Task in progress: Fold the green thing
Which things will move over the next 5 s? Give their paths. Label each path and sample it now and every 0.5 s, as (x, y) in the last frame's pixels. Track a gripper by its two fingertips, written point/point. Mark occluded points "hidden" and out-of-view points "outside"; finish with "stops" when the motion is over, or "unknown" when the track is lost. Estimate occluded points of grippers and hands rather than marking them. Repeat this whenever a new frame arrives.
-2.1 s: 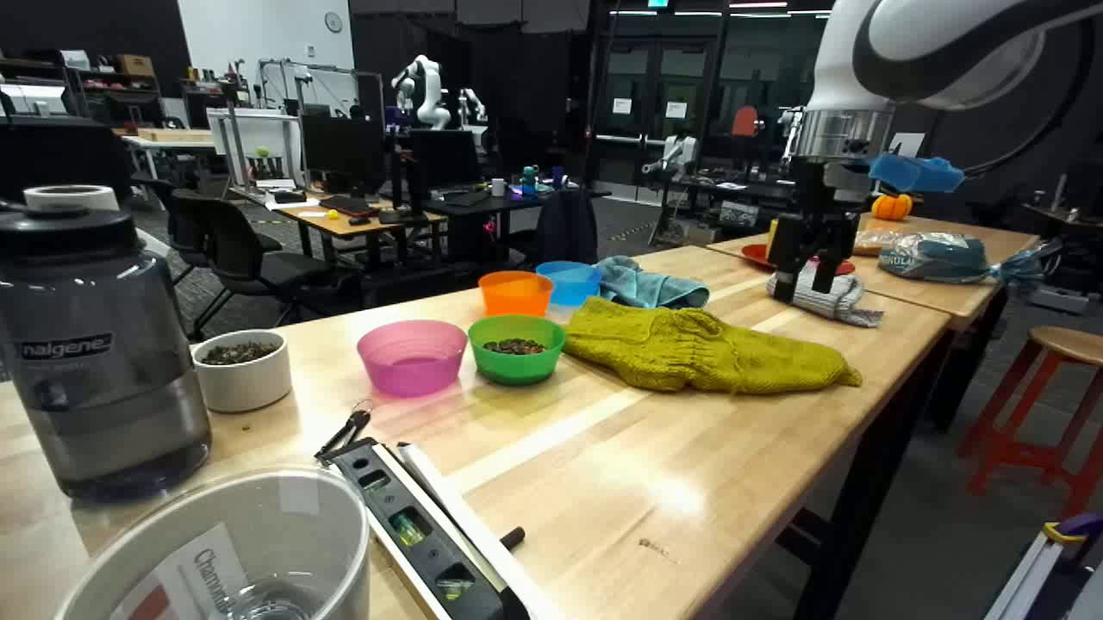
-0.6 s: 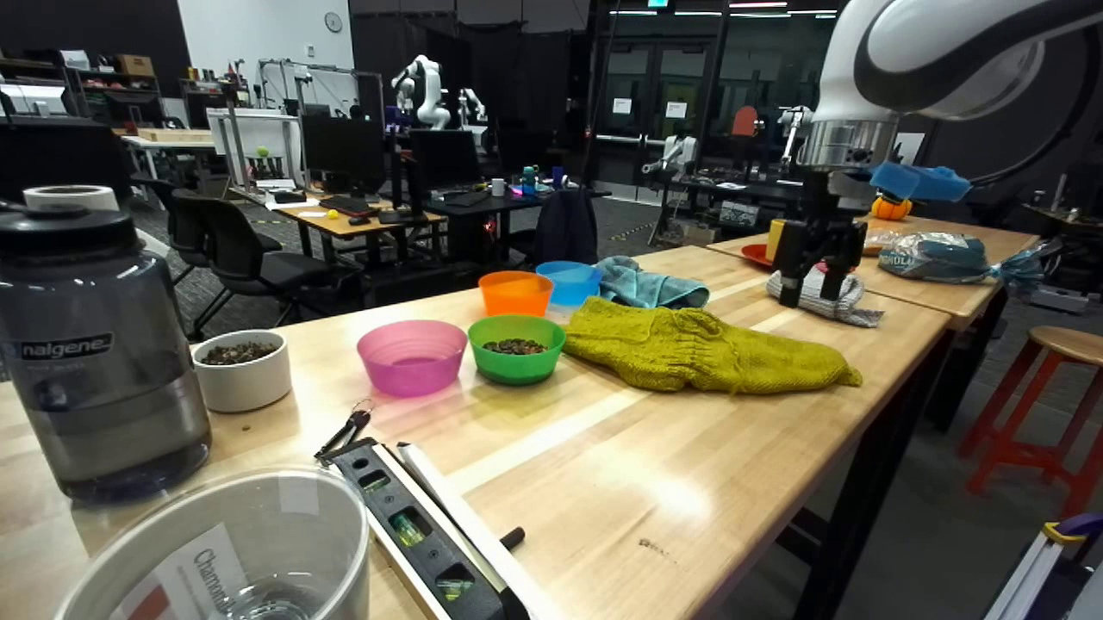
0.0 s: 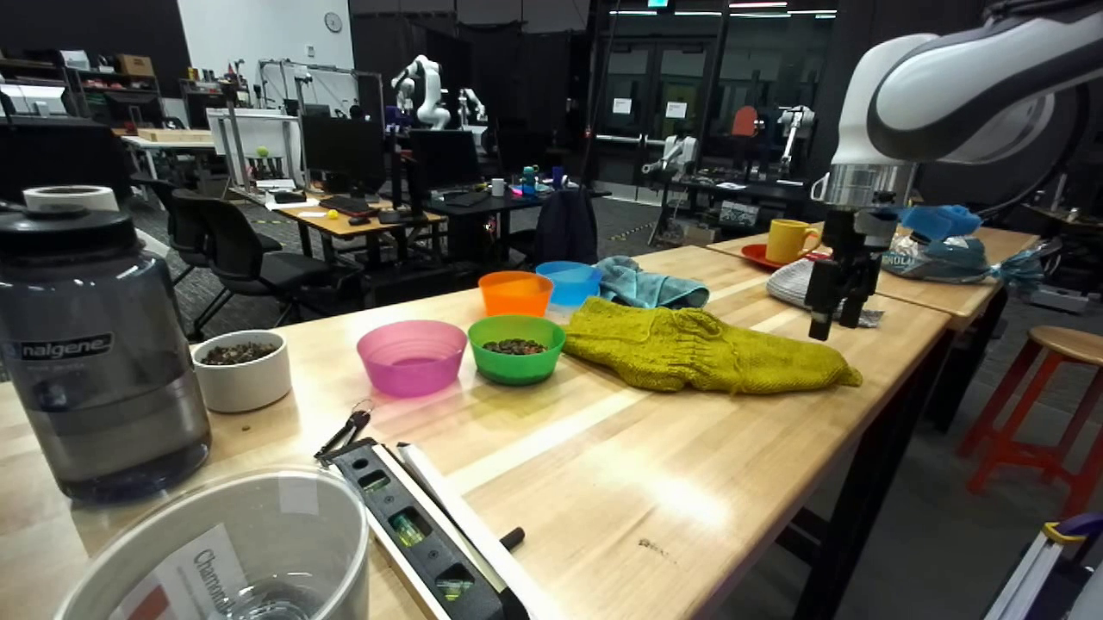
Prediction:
green knitted sweater: (696, 350) (696, 350) (698, 350) (723, 351) (747, 353) (763, 353) (744, 345) (719, 337) (704, 337) (690, 337) (688, 342)
gripper: (845, 329)/(818, 341) (839, 342)/(833, 359) (836, 367)/(839, 376) (846, 359)/(847, 360) (889, 346)/(890, 347) (901, 326)/(902, 327) (815, 268)/(815, 269) (725, 242)/(725, 243) (663, 243)/(662, 244) (644, 262)/(643, 263) (638, 285)/(638, 285)

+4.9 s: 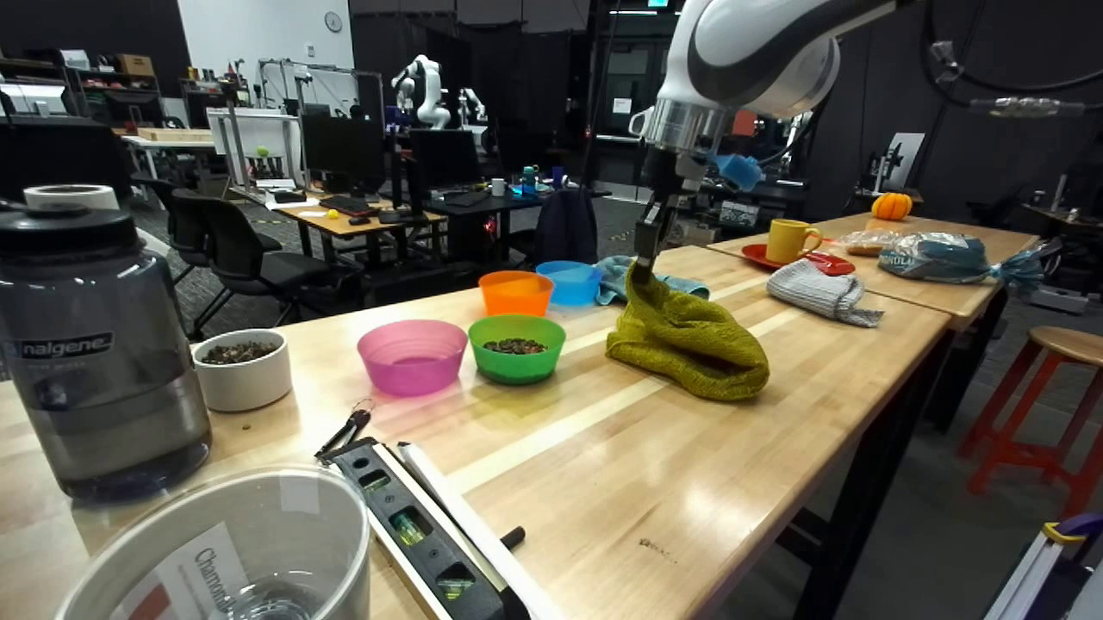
gripper: (640, 282)/(639, 283) (634, 294)/(629, 299) (644, 278)/(630, 290) (680, 277)/(658, 286) (722, 297)/(700, 307) (745, 311)/(732, 336) (731, 315)/(722, 351) (720, 326)/(713, 370) (700, 335)/(688, 378) (692, 342)/(677, 385) (689, 354)/(681, 375)

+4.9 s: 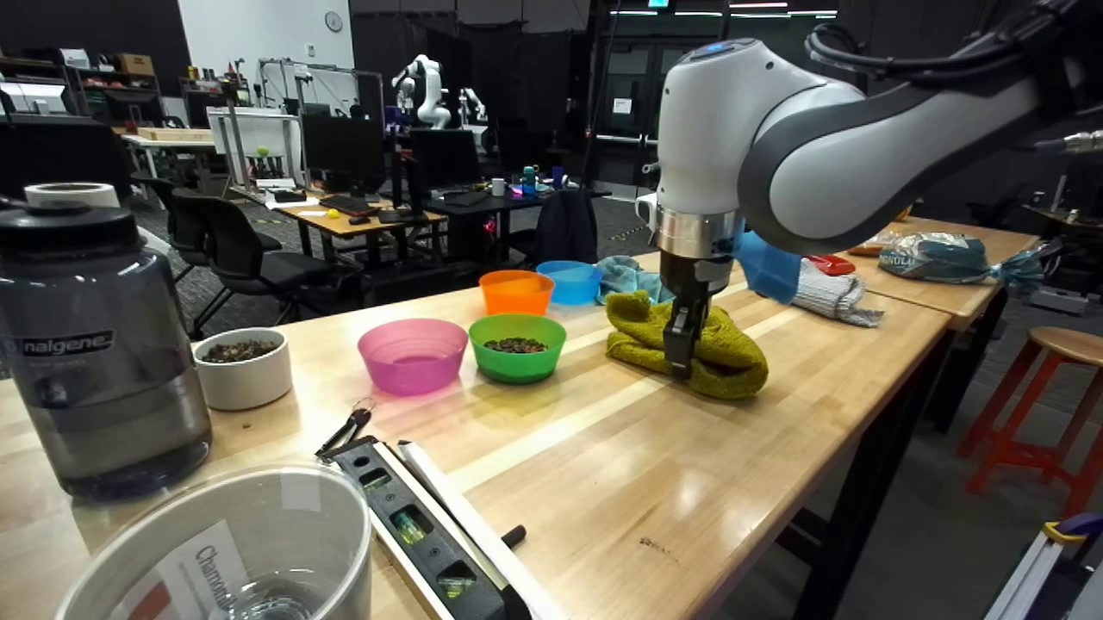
green knitted sweater: (688, 346) (689, 348) (694, 362) (706, 364) (715, 359) (708, 333) (684, 320) (667, 313) (665, 302) stops
gripper: (689, 352)/(680, 377) (686, 365)/(684, 371) (696, 384)/(694, 390) (713, 381)/(711, 387) (724, 355)/(724, 358) (716, 323)/(716, 324) (690, 311)/(689, 310) (676, 301)/(674, 300) (669, 284)/(667, 281) (670, 286)/(668, 283) (685, 294)/(682, 292)

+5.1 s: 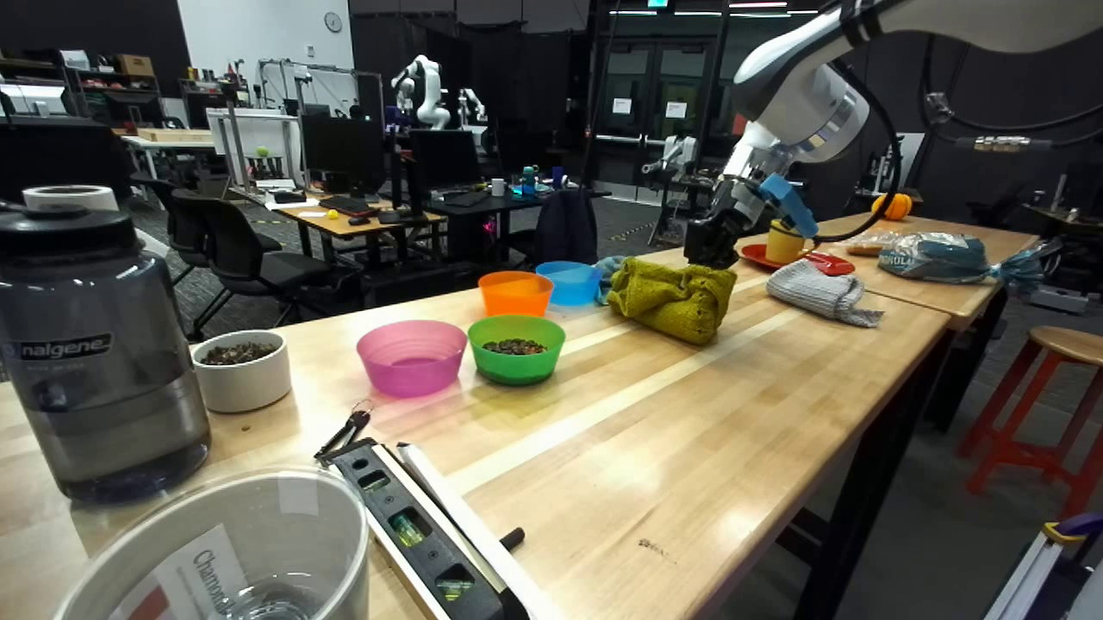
green knitted sweater: (670, 300) (675, 300) (660, 313) (645, 325) (645, 325) (645, 325) (645, 325) (645, 327) (646, 329) (648, 332) (654, 346)
gripper: (688, 295)/(684, 293) (707, 290)/(690, 285) (725, 237)/(692, 235) (716, 229)/(685, 230) (698, 251)/(676, 259) (694, 284)/(676, 298) (685, 302)/(664, 323) (676, 329)/(653, 353) (663, 348)/(649, 362) (659, 360)/(656, 363) (675, 379)/(673, 382)

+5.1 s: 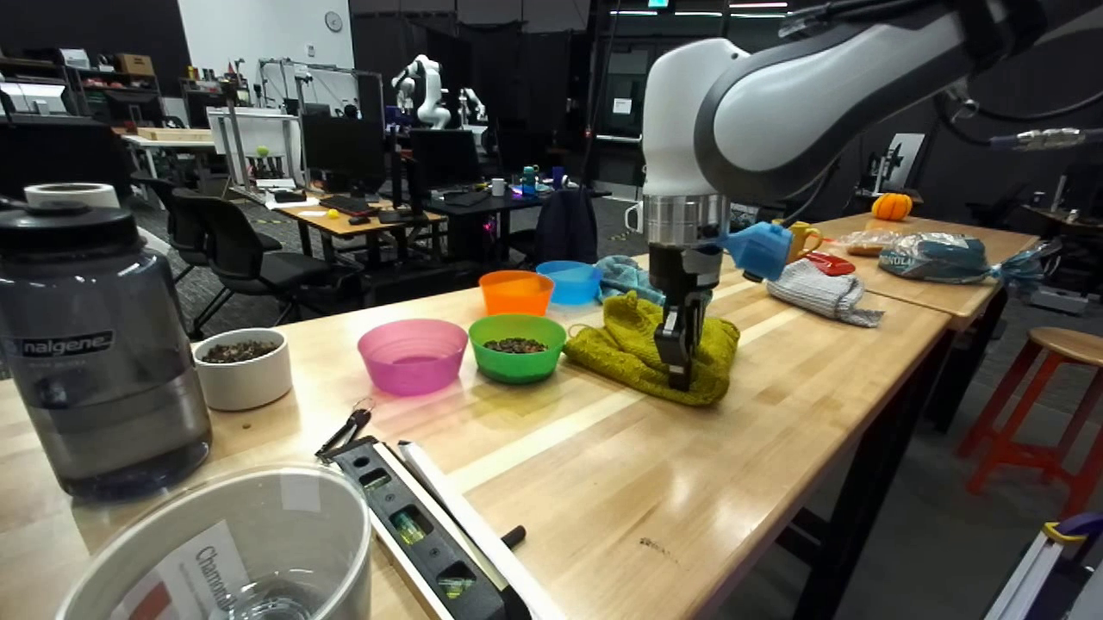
green knitted sweater: (657, 351) (671, 378) (679, 396) (682, 387) (699, 360) (718, 339) (716, 340) (703, 339) (694, 335) stops
gripper: (682, 388)/(680, 391) (708, 423)/(707, 426) (719, 445)/(718, 450) (723, 409)/(721, 412) (743, 343)/(742, 344) (762, 307)/(761, 307) (756, 313)/(754, 313) (726, 309)/(724, 309) (722, 306)/(713, 310) (739, 273)/(714, 291) (755, 248)/(723, 268)

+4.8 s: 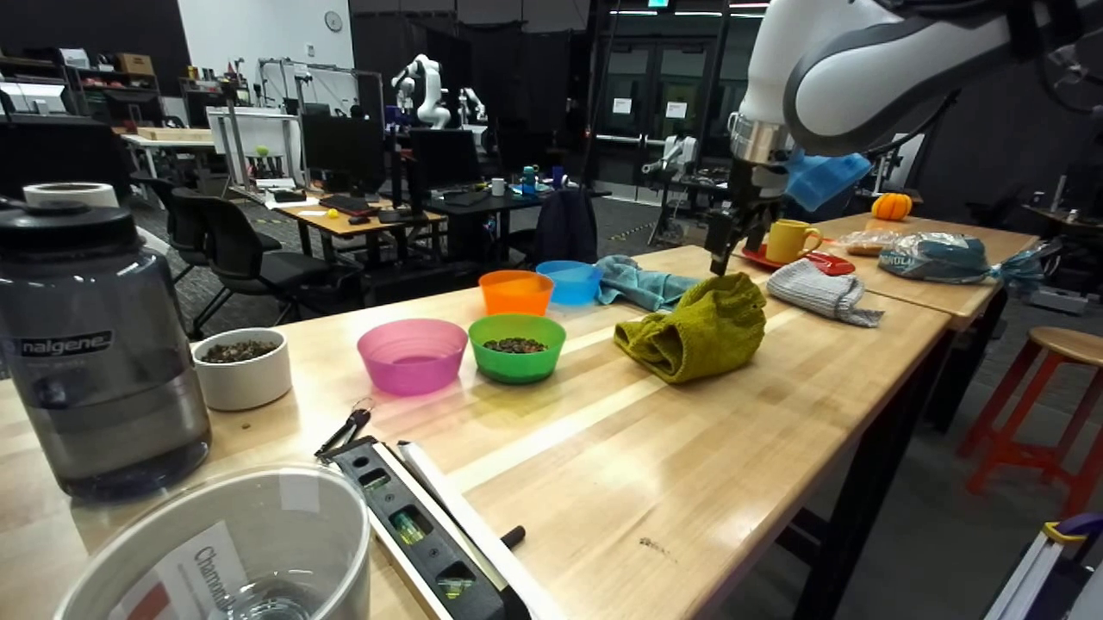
green knitted sweater: (696, 331) (696, 331) (696, 331) (694, 333) (692, 336) (690, 338) (686, 338) (681, 338) (683, 334) (695, 331) (741, 322)
gripper: (749, 253)/(717, 274) (770, 252)/(741, 270) (798, 271)/(777, 291) (776, 282)/(756, 301) (741, 298)/(716, 313) (721, 307)/(692, 321) (710, 314)/(679, 327) (698, 321)/(665, 334) (698, 326)/(680, 332) (709, 328)/(702, 331) (761, 322)/(753, 324)

